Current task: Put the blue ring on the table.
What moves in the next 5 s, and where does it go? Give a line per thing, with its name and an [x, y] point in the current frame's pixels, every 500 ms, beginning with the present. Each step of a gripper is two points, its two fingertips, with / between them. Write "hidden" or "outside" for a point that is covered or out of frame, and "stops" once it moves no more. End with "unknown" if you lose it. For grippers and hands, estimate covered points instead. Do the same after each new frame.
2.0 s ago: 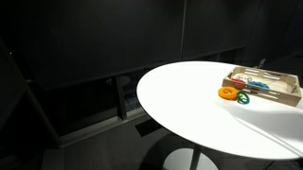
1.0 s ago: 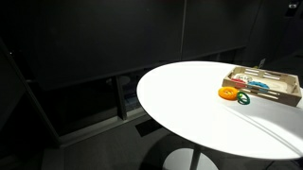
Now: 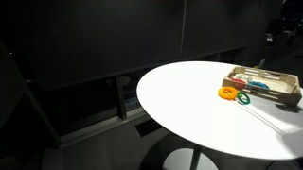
gripper: [288, 49]/[270, 48] [288, 49]/[270, 48] [287, 50]/[270, 49] [285, 60]/[267, 60] [282, 72]/[265, 73] [281, 80]/[264, 81] [282, 85]/[264, 86] [281, 86]/[264, 88] [274, 88]/[268, 89] [273, 88]/[272, 88] [278, 84]/[268, 85]

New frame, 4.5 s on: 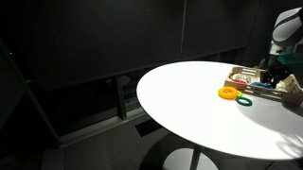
blue ring: [261, 88] [259, 87] [258, 87] [258, 87] [258, 87] [259, 87] [259, 87] [257, 85] [255, 80] [252, 77] [248, 80]
gripper: [273, 88]/[272, 89] [278, 84]/[269, 85] [285, 78]/[265, 79] [285, 78]/[265, 79] [283, 81]/[264, 82] [278, 85]/[259, 86] [272, 88]/[261, 88] [267, 87]/[261, 87] [265, 82]/[258, 81] [261, 79]/[255, 79] [257, 82]/[250, 82]

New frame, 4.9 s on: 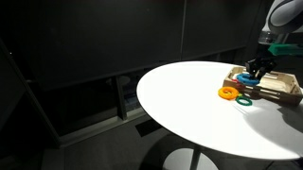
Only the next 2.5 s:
blue ring: [248, 79] [245, 84] [244, 87] [245, 90] [244, 92] [243, 93]
gripper: [257, 81]/[251, 81] [253, 85]/[247, 86] [253, 88]/[247, 89] [253, 90]/[247, 91] [256, 90]/[245, 91] [260, 88]/[244, 89]

